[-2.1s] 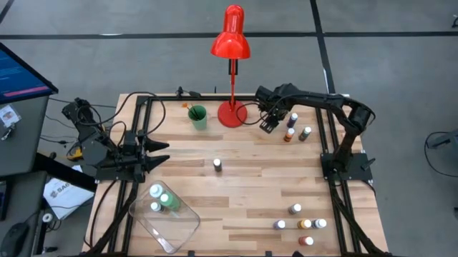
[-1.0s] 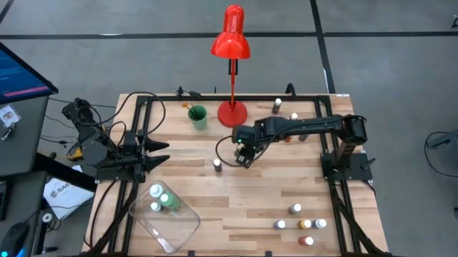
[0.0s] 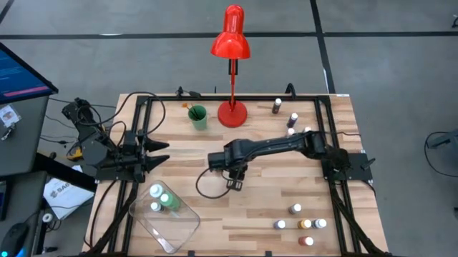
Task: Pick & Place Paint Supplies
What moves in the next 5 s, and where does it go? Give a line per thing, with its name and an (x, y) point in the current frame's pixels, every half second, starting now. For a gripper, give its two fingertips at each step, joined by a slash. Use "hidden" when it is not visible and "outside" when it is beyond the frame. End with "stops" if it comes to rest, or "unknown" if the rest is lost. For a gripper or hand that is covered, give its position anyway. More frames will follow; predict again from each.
robot's right gripper: (238, 174)/(239, 169) (236, 176)/(237, 170) (235, 175)/(237, 166) (255, 133)/(261, 124) (280, 133)/(288, 126) (285, 136)/(292, 130) (286, 138)/(289, 136) (275, 136)/(280, 133) (264, 135)/(271, 130) (264, 135)/(267, 133) (260, 145)/(262, 143)

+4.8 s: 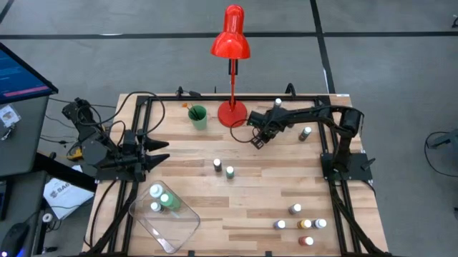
orange paint bottle: hidden hidden hidden hidden (273, 128) (277, 130) (281, 132) (283, 133) hidden hidden hidden
robot's right gripper: (264, 140)/(266, 138) (255, 124)/(259, 119) (248, 108)/(254, 104) (254, 112)/(257, 110) (260, 129)/(261, 129) (279, 129)/(288, 127) (280, 135)/(291, 133) (278, 139)/(284, 137) (272, 151)/(274, 148) (264, 178)/(265, 173) (250, 189)/(250, 183)

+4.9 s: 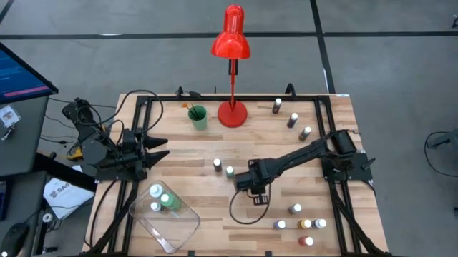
dark brown paint bottle: (276, 106) (276, 106) (276, 106) hidden hidden hidden hidden (254, 134) (254, 156) (253, 178) (252, 193)
robot's right gripper: (255, 188)/(254, 183) (245, 195)/(244, 190) (246, 198)/(244, 190) (245, 193)/(244, 180) (261, 134)/(270, 126) (268, 106)/(279, 102) (270, 103)/(281, 99) (265, 111)/(273, 107) (259, 133)/(264, 127) (263, 166)/(266, 161) (261, 174)/(263, 169)

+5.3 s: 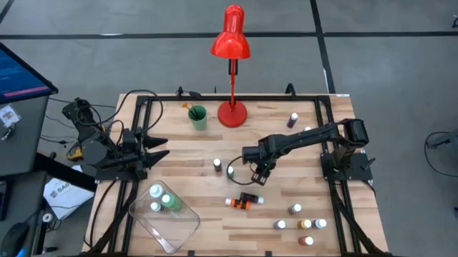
dark brown paint bottle: (251, 198) (251, 197) (253, 193) (253, 190) stops
robot's right gripper: (263, 172)/(265, 167) (275, 130)/(285, 123) (286, 113)/(297, 108) (286, 120)/(296, 115) (285, 121)/(292, 118) (278, 128)/(283, 125) (246, 156)/(250, 152) (240, 161)/(244, 157) (243, 168)/(247, 163) (245, 169)/(251, 162) (246, 169)/(252, 162)

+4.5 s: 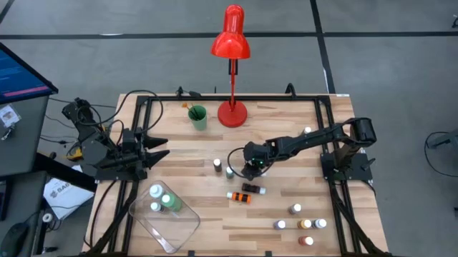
dark green paint bottle: (305, 134) (305, 134) (305, 134) (305, 134) (305, 134) (305, 135) (306, 136) (305, 136) hidden hidden (245, 160)
robot's right gripper: (245, 169)/(251, 162) (246, 169)/(252, 162) (277, 137)/(286, 133) (297, 126)/(308, 121) (297, 132)/(307, 126) (301, 137)/(310, 131) (303, 139)/(308, 134) (293, 135)/(298, 131) (256, 136)/(261, 133) (240, 156)/(243, 151) (242, 161)/(244, 156)

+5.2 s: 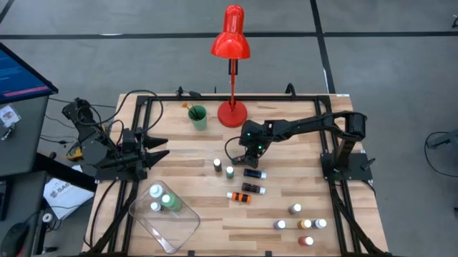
robot's left gripper: (168, 140)/(169, 150) (168, 140)/(169, 150) (168, 140)/(169, 150) (189, 148)/(192, 160) (212, 154)/(213, 166) (218, 156)/(218, 168) stops
robot's right gripper: (243, 162)/(245, 157) (247, 162)/(249, 155) (248, 160)/(251, 152) (258, 151)/(261, 143) (276, 145)/(280, 137) (275, 150)/(279, 142) (274, 151)/(279, 143) (273, 151)/(277, 144) (291, 139)/(292, 132) (303, 137)/(303, 134) (297, 142)/(297, 142)

